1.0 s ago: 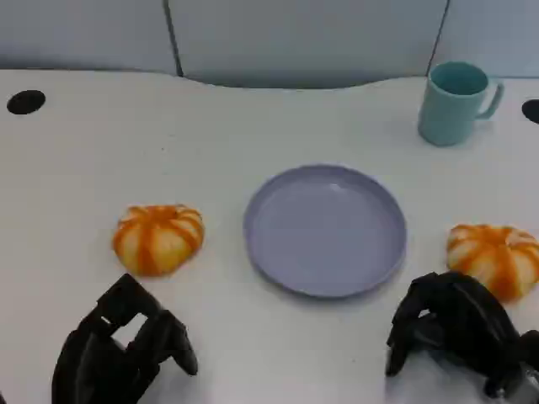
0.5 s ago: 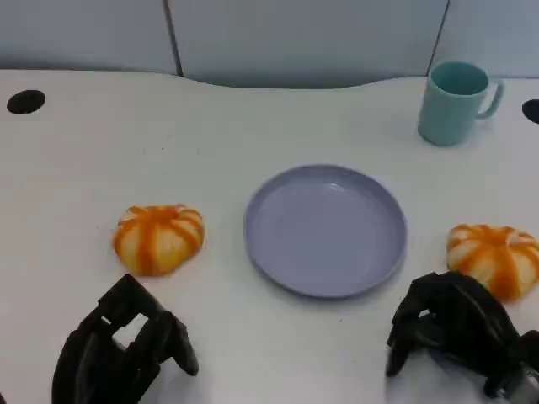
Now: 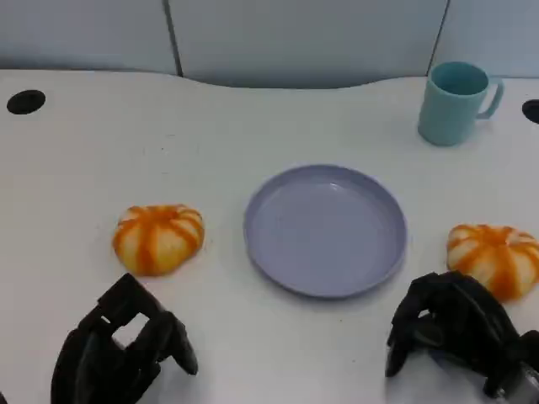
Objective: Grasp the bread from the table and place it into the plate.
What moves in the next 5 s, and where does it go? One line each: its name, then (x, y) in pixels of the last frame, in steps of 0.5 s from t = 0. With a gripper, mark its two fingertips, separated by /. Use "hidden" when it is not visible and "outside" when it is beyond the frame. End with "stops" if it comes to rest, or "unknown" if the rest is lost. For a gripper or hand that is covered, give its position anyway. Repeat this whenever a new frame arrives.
orange striped bread bun: (158, 239) (158, 239) (158, 239) (158, 239) (158, 239) (158, 239) (166, 236) (175, 212) (185, 183) (207, 163) (278, 180)
left gripper: (192, 370)/(168, 323) (187, 307)/(192, 242) (166, 296)/(182, 196) (156, 296)/(180, 193) (151, 286)/(180, 192) (150, 284)/(173, 205) (155, 276)/(179, 205) (166, 252)/(187, 184) (179, 224)/(193, 157) (201, 205)/(213, 140) (261, 221)/(285, 157)

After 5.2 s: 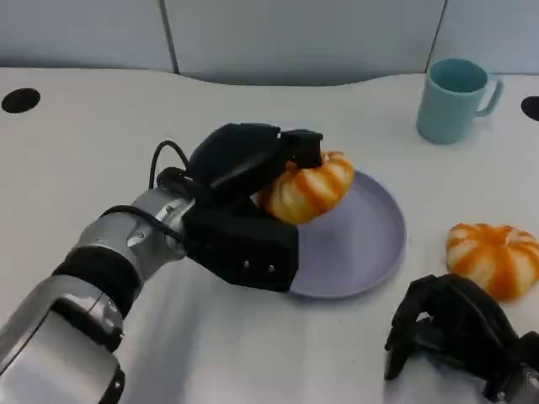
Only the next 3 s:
orange striped bread bun: (306, 187) (318, 204) (328, 223) (324, 225) stops
left gripper: (285, 227)/(313, 163) (293, 238)/(324, 178) (296, 248)/(330, 193) (296, 226)/(336, 159) (287, 206)/(293, 143) (254, 237)/(225, 179) (215, 340)/(176, 287)

